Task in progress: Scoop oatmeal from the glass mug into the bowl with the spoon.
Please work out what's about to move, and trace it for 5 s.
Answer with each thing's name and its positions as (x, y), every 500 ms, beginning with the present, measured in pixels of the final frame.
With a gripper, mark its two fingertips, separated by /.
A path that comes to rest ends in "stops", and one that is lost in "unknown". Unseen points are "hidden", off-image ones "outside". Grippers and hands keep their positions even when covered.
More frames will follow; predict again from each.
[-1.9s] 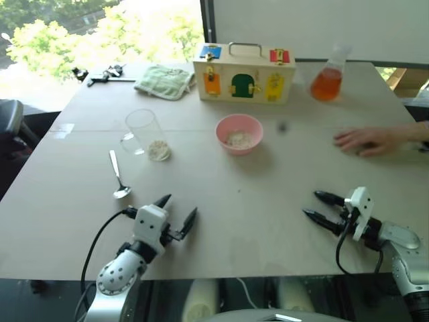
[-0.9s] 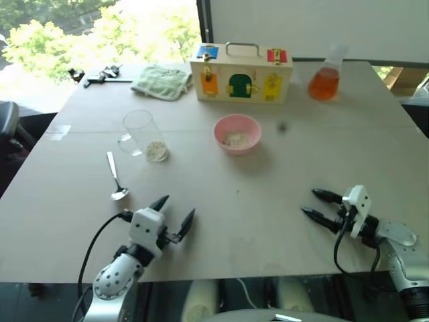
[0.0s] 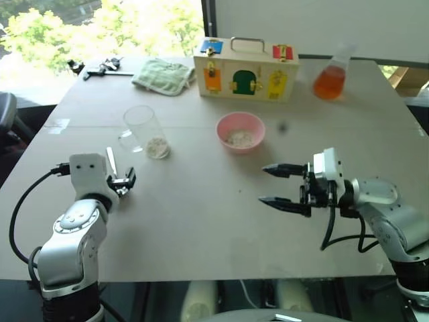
metal spoon: (117, 176) (113, 175) (97, 184) (139, 204) (199, 197) (222, 193) (220, 197) (217, 195) (226, 189) (233, 179) (231, 163)
glass mug: (144, 132) (142, 132) (139, 134) (145, 132) (142, 131) (137, 132) stops
left gripper: (98, 168)/(133, 167) (99, 174)/(126, 170) (92, 187)/(102, 185) (136, 207)/(140, 207) (195, 199)/(199, 201) (219, 194)/(223, 197) (217, 199)/(221, 202) (213, 197)/(217, 200) (171, 172)/(192, 185) (85, 140)/(121, 144) (85, 144)/(119, 146)
right gripper: (258, 199)/(261, 168) (257, 201)/(260, 170) (256, 198)/(261, 168) (253, 198)/(259, 173) (233, 177)/(233, 167) (223, 162)/(221, 156) (224, 166)/(222, 162) (223, 166)/(221, 162) (236, 159)/(234, 155) (245, 150)/(243, 147) (245, 133)/(243, 129)

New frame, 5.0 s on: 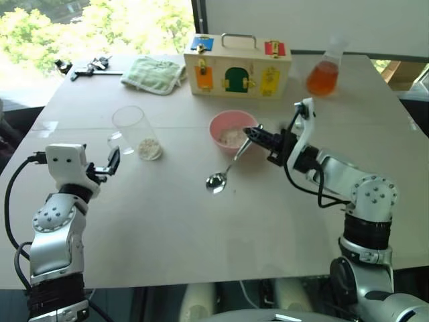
metal spoon: (231, 163) (225, 132) (218, 101) (213, 86) (207, 107) (200, 129) (202, 134) (207, 131) (213, 124) (219, 119) (221, 114)
glass mug: (135, 133) (140, 133) (144, 132) (154, 134) (174, 135) (195, 135) (197, 140) (198, 141) (200, 140) (199, 139) (196, 138)
spoonful of oatmeal: (149, 148) (150, 147) (151, 146) (159, 147) (177, 148) (195, 150) (194, 153) (196, 150) (198, 145) (200, 141) (199, 131)
left gripper: (85, 144)/(119, 146) (98, 137)/(121, 139) (111, 129)/(123, 131) (128, 126)/(133, 128) (153, 123)/(158, 125) (178, 119)/(183, 123) (180, 120)/(184, 124) (180, 120)/(184, 124) (181, 120)/(185, 123) (180, 120)/(184, 123) (174, 121)/(179, 122)
right gripper: (245, 133)/(243, 129) (237, 99)/(235, 95) (228, 64)/(226, 60) (217, 49)/(216, 44) (202, 78)/(202, 73) (186, 108)/(188, 102) (198, 111)/(201, 108) (211, 104)/(212, 101) (222, 95)/(222, 91) (233, 93)/(232, 89) (242, 88)/(242, 84)

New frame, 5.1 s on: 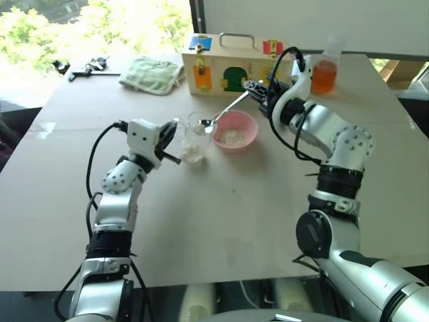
metal spoon: (221, 113) (223, 107) (239, 98) (245, 99) (229, 98) (216, 79) (193, 105) (180, 133) (173, 131) (178, 132) (182, 132)
glass mug: (195, 138) (190, 137) (183, 136) (170, 135) (164, 134) (170, 133) (174, 132) (175, 132) (166, 133) (171, 133) (175, 134)
spoonful of oatmeal: (199, 129) (198, 121) (216, 110) (225, 126) (229, 135) (230, 135) (231, 135) (230, 135) (229, 135) (233, 135) (235, 135)
left gripper: (173, 121)/(178, 122) (167, 121)/(172, 123) (159, 121)/(163, 123) (144, 120)/(148, 122) (137, 120)/(142, 122) (144, 118)/(148, 120) (149, 117)/(154, 119) (150, 119)/(155, 122) (143, 134)/(153, 137) (152, 166)/(172, 172) (163, 195)/(191, 204)
right gripper: (244, 87)/(244, 83) (248, 82)/(248, 78) (267, 75)/(268, 71) (257, 73)/(259, 69) (220, 73)/(223, 69) (235, 48)/(235, 44) (209, 65)/(210, 60) (212, 65)/(214, 60) (254, 86)/(258, 80) (265, 144)/(277, 133) (282, 198)/(299, 182)

